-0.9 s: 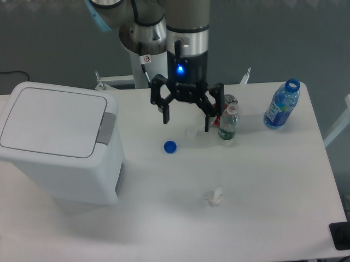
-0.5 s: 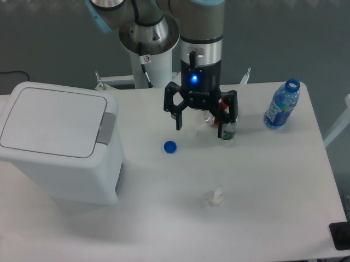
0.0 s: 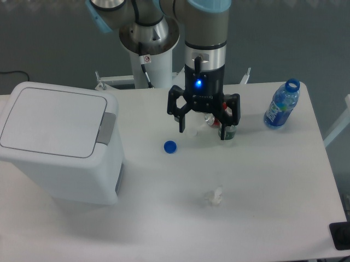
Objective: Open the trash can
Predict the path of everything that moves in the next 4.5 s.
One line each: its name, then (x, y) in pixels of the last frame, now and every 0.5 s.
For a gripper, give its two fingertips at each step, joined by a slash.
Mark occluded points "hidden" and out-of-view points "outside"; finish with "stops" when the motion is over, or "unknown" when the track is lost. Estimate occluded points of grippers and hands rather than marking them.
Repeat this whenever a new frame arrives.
white trash can lid: (54, 122) (54, 122) (54, 122) (54, 122) (54, 122) (54, 122) (48, 118) (24, 101) (10, 98) (8, 98)
gripper: (223, 138)/(186, 130) (220, 141)/(181, 137) (189, 141)/(149, 135) (164, 143)/(125, 135) (154, 141)/(115, 132) (152, 142)/(114, 132) (153, 143)/(115, 134) (153, 145)/(115, 135) (163, 142)/(124, 133) (192, 139)/(152, 129)

